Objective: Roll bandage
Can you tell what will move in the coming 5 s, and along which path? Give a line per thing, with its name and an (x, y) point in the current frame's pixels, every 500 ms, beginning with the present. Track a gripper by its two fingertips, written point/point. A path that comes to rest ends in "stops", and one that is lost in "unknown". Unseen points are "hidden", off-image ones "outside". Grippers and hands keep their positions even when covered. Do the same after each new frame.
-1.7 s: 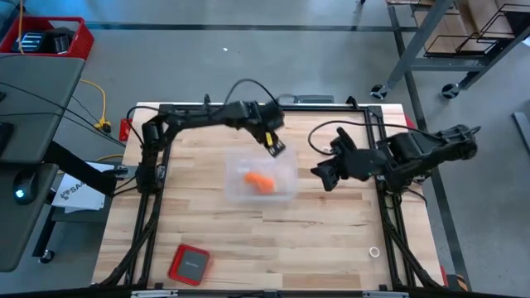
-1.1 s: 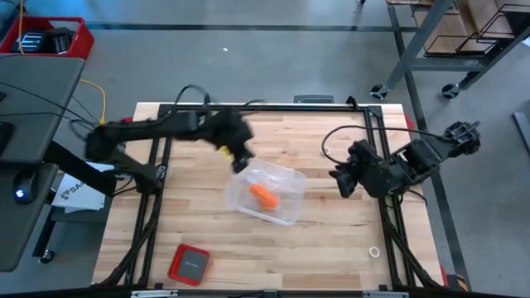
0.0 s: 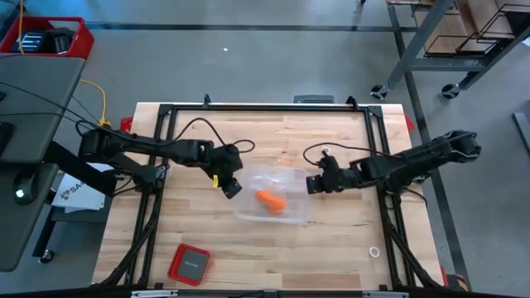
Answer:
robot's left gripper: (238, 192)/(238, 192) (238, 183)/(238, 183) (233, 178)/(233, 178) (227, 180)/(227, 180) (227, 184)/(227, 184) (227, 183)/(227, 183) (227, 183)/(227, 183) (213, 179)/(213, 179) (224, 167)/(224, 167) (225, 164)/(225, 164) (220, 178)/(220, 178)
robot's right gripper: (307, 186)/(307, 186) (314, 187)/(314, 187) (323, 185)/(323, 185) (311, 181)/(311, 181) (310, 173)/(310, 173) (309, 184)/(309, 184) (308, 178)/(308, 178) (314, 182)/(314, 182) stops

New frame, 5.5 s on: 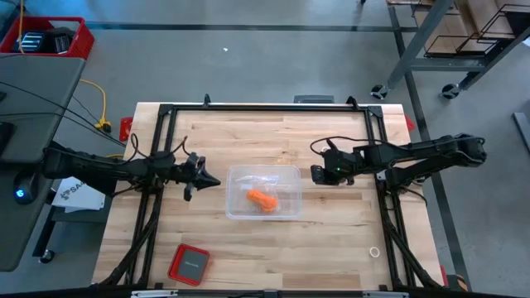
robot's left gripper: (220, 184)/(220, 184) (220, 186)/(220, 186) (217, 186)/(217, 186) (204, 176)/(204, 176) stops
robot's right gripper: (315, 183)/(315, 183) (315, 182)/(315, 182) (308, 176)/(308, 176) (304, 174)/(304, 174) (303, 175)/(303, 175) (307, 179)/(307, 179) (323, 188)/(323, 188) (329, 191)/(329, 191) (330, 183)/(330, 183) stops

